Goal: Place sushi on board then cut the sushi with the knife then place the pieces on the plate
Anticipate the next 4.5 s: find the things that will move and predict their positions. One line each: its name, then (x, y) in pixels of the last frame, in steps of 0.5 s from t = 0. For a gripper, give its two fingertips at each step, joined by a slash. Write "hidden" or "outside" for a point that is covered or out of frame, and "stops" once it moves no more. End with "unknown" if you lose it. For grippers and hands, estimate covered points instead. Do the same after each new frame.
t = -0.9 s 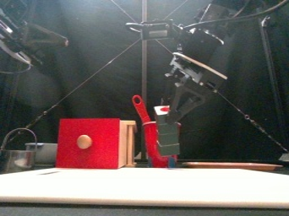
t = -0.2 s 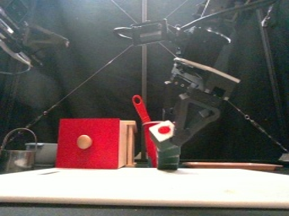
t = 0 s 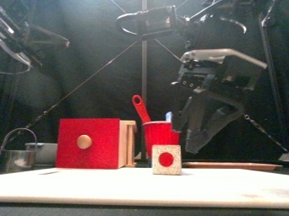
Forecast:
green toy sushi roll: (167, 160) (167, 160) (167, 160) (165, 160) (164, 160) (159, 161) (155, 161) stops
left gripper: (68, 43)/(67, 45) (69, 44)/(68, 46) (69, 45)/(68, 47) (68, 49)/(67, 51) (68, 53)/(66, 55) (67, 55)/(66, 57) (69, 52)/(67, 54) (73, 49)/(72, 51) (77, 52)/(75, 54) (74, 60)/(73, 62)
right gripper: (190, 152)/(175, 130) (185, 133)/(169, 119) (169, 131)/(161, 124) (165, 135)/(169, 136) (161, 139)/(176, 147) (153, 131)/(168, 147) (145, 105)/(154, 124) (144, 81)/(151, 95) (146, 92)/(151, 95) (140, 110)/(143, 108)

